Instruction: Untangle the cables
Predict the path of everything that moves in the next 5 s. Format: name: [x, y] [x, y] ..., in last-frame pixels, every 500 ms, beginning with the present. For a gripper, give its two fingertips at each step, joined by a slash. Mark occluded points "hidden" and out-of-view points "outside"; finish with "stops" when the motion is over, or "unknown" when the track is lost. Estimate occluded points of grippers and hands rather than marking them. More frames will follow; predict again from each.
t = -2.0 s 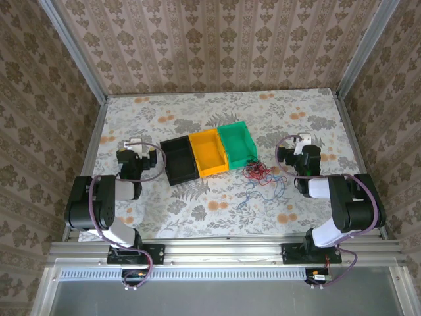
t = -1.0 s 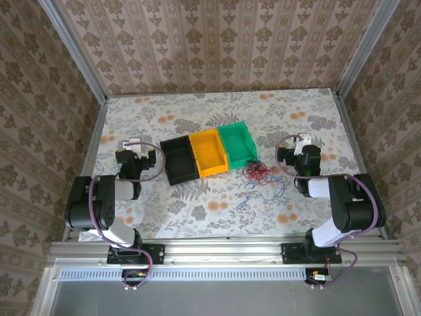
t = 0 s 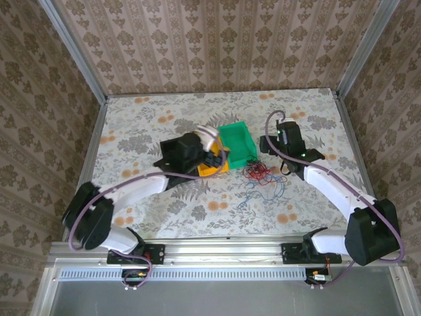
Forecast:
black bin: [180, 160] [180, 160] [181, 160] [183, 151] [184, 137] stops
yellow bin: [209, 153] [209, 153] [210, 153] [212, 147] [213, 138] stops
green bin: [237, 145] [237, 145] [239, 145] [241, 144] [243, 140] [245, 137] stops
red cable: [260, 173] [260, 173] [260, 173] [260, 175] [259, 178] [254, 178] [231, 181] [222, 182] [222, 182] [217, 179] [222, 171]
black cable: [255, 169] [255, 169] [255, 169] [255, 171] [255, 173] [250, 174] [227, 177] [218, 178] [218, 178] [214, 176] [218, 169]
blue cable: [266, 186] [266, 186] [266, 186] [267, 187] [268, 189] [264, 189] [246, 190] [239, 191] [239, 191] [239, 177] [251, 166]
blue cable: [258, 190] [258, 190] [258, 190] [258, 191] [259, 193] [255, 194] [240, 198] [234, 199] [234, 199] [232, 197] [234, 189]
robot's left gripper: [204, 136]/[225, 148] [233, 155]/[250, 169] [216, 133]/[234, 133] [222, 137]/[228, 137] [225, 127]/[230, 126] [218, 124]/[235, 122] [192, 158]/[211, 164] [204, 160]/[220, 170] [208, 165]/[220, 172] [209, 168]/[210, 169] [213, 161]/[214, 161]
robot's right gripper: [266, 139]/[286, 140] [285, 143]/[305, 150] [280, 146]/[299, 151] [278, 150]/[296, 156] [271, 156]/[289, 161] [254, 172]/[269, 173] [217, 182]/[231, 177] [229, 180]/[243, 175] [236, 188]/[241, 186] [253, 161]/[253, 161] [291, 152]/[291, 152]

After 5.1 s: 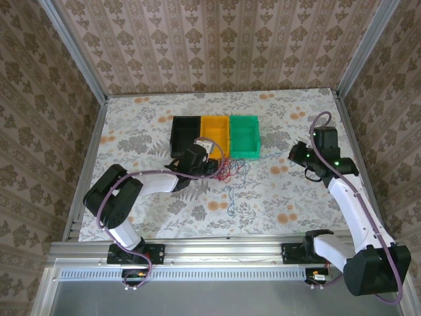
red cable: [224, 169] [241, 175] [241, 175] [241, 179] [218, 179] [197, 181] [202, 181] stops
black cable: [219, 168] [242, 176] [242, 176] [244, 179] [222, 177] [201, 177] [205, 177] stops
blue cable: [254, 164] [262, 170] [262, 172] [263, 169] [273, 165] [294, 157] [284, 137] [250, 119] [243, 126] [243, 129] [244, 132]
blue cable: [234, 188] [249, 193] [249, 193] [253, 192] [237, 185] [221, 180] [225, 183] [228, 185] stops
robot's left gripper: [211, 162]/[215, 163] [197, 171]/[212, 177] [234, 160]/[248, 171] [242, 169]/[246, 172] [216, 173]/[216, 173] [188, 172]/[188, 172] [203, 174]/[203, 174] stops
robot's right gripper: [294, 151]/[294, 151] [290, 143]/[290, 143] [282, 147]/[282, 147] [282, 149]/[282, 149] [303, 146]/[303, 146] [338, 151]/[338, 151] [304, 112]/[304, 112] [263, 99]/[263, 99] [251, 108]/[251, 108] [238, 123]/[243, 124] [238, 134]/[250, 135]

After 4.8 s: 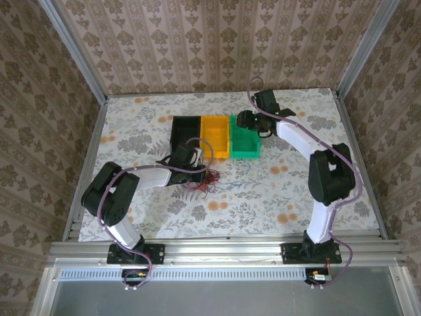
blue cable: [228, 185] [228, 185] [228, 185] [225, 188] [224, 190] [224, 190] [224, 189] [242, 173] [266, 167] [314, 150] [296, 115]
robot's right gripper: [240, 121]/[251, 124] [225, 175]/[237, 172] [227, 187]/[236, 182] [233, 189]/[241, 185] [230, 194]/[242, 189] [228, 198]/[240, 192] [232, 193]/[232, 193] [277, 169]/[277, 169] [315, 164]/[315, 164] [333, 159]/[333, 159] [309, 102]/[309, 102]

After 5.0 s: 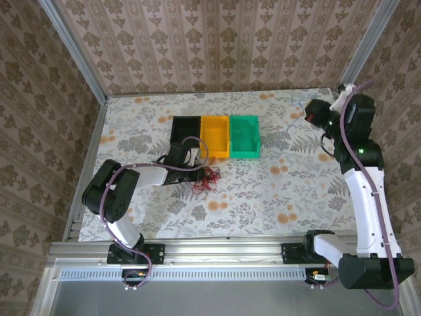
blue cable: [296, 115] [282, 107] [267, 99] [262, 102] [260, 108] [257, 114] [248, 129] [245, 136] stops
robot's right gripper: [310, 103]/[310, 103] [267, 85]/[267, 85] [269, 81]/[269, 81] [269, 55]/[269, 55] [259, 85]/[259, 85] [272, 95]/[272, 95] [254, 116]/[254, 116] [253, 135]/[253, 135] [254, 128]/[254, 128] [245, 131]/[253, 128] [248, 123]/[262, 121]

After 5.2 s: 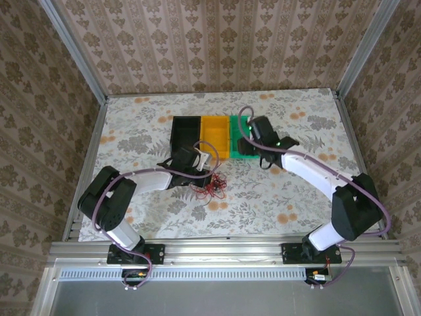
red cable: [211, 186] [211, 186] [211, 186] [213, 184] [216, 179] [208, 178] stops
black cable: [216, 185] [216, 185] [216, 185] [224, 183] [253, 175] [275, 176] [266, 176] stops
robot's left gripper: [209, 178]/[210, 178] [197, 170]/[205, 173] [200, 180]/[207, 183] [208, 182]/[208, 182] [198, 177]/[198, 177] [194, 179]/[197, 180] [225, 155]/[236, 164] [252, 165]/[260, 173] [255, 169]/[262, 177] [253, 167]/[261, 174] [256, 170]/[261, 175]
robot's right gripper: [241, 144]/[254, 142] [219, 177]/[230, 172] [218, 184]/[226, 179] [228, 180]/[228, 180] [281, 171]/[281, 171] [294, 174]/[294, 174] [277, 177]/[277, 177] stops

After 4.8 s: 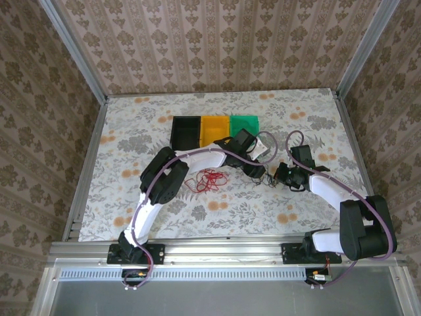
black cable: [266, 176] [266, 177] [270, 177] [274, 177] [276, 177] [276, 177] [276, 177] [276, 178] [268, 166] [256, 177] [253, 181]
robot's left gripper: [256, 167]/[262, 173] [258, 173]/[258, 173] [222, 151]/[222, 151] [179, 131]/[179, 131] [242, 153]/[247, 157] [279, 170]/[283, 180] [275, 170]/[280, 177] [276, 174]/[276, 174] [260, 145]/[260, 145] [241, 166]/[241, 166] [227, 166]/[227, 166]
robot's right gripper: [277, 175]/[277, 175] [278, 176]/[278, 176] [290, 179]/[290, 179] [307, 182]/[307, 182] [305, 182]/[305, 182] [302, 182]/[302, 182] [301, 181]/[301, 181] [301, 180]/[301, 180] [289, 169]/[297, 175] [268, 166]/[277, 169] [267, 177]/[277, 181]

